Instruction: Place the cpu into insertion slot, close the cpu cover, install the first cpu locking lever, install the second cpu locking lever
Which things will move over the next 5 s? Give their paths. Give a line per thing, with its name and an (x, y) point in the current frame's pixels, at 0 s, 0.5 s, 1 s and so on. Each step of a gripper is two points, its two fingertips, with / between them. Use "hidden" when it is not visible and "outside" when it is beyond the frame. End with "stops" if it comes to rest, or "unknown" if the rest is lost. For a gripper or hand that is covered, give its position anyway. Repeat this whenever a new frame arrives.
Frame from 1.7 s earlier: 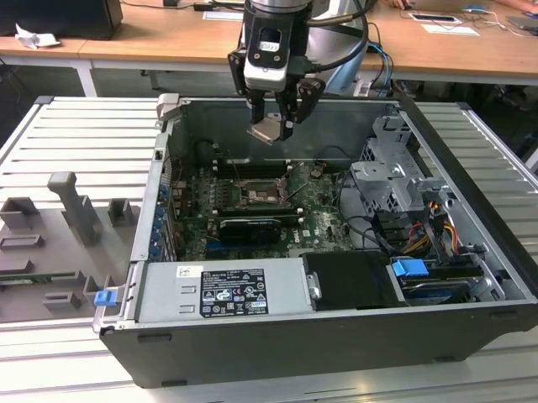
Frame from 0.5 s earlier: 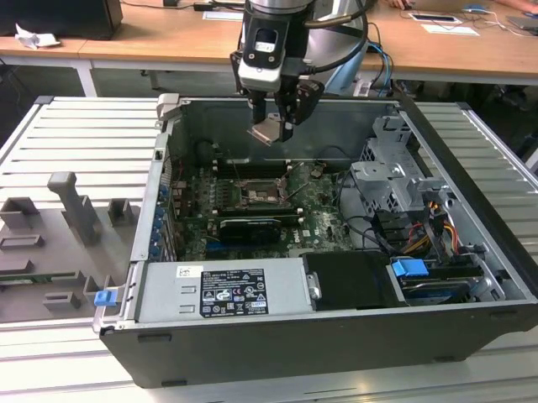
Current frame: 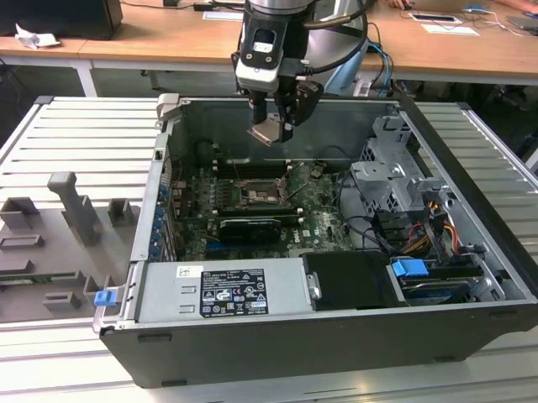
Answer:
silver square CPU: (268, 131) (268, 131) (268, 132) (268, 133) (268, 134) (268, 135) (268, 138) (268, 140) (268, 143) (268, 146) (268, 150)
gripper: (284, 142)/(262, 128) (284, 143)/(263, 129) (284, 144)/(263, 129) (284, 146)/(264, 130) (284, 147)/(264, 131) (283, 148)/(265, 132) (283, 150)/(266, 133) (282, 153)/(266, 136) (282, 158)/(267, 140) (280, 162)/(268, 144) (279, 165)/(268, 146)

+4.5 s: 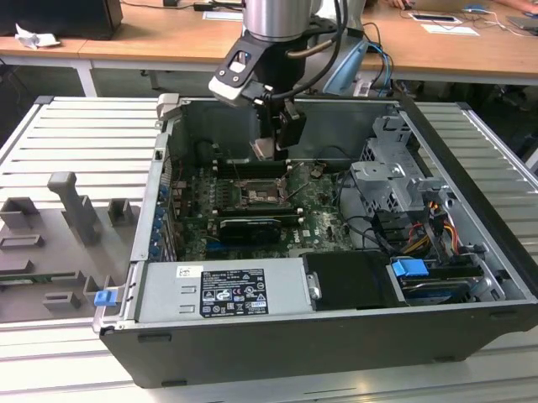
silver square CPU: (268, 146) (268, 150) (267, 154) (266, 158) (266, 162) (266, 166) (266, 170) (266, 173) (265, 177) stops
gripper: (280, 162)/(268, 144) (279, 165)/(268, 146) (279, 167)/(269, 148) (277, 173)/(269, 155) (275, 180)/(270, 161) (275, 182)/(270, 163) (274, 185)/(270, 166) (273, 191)/(269, 172) (272, 195)/(268, 176) stops

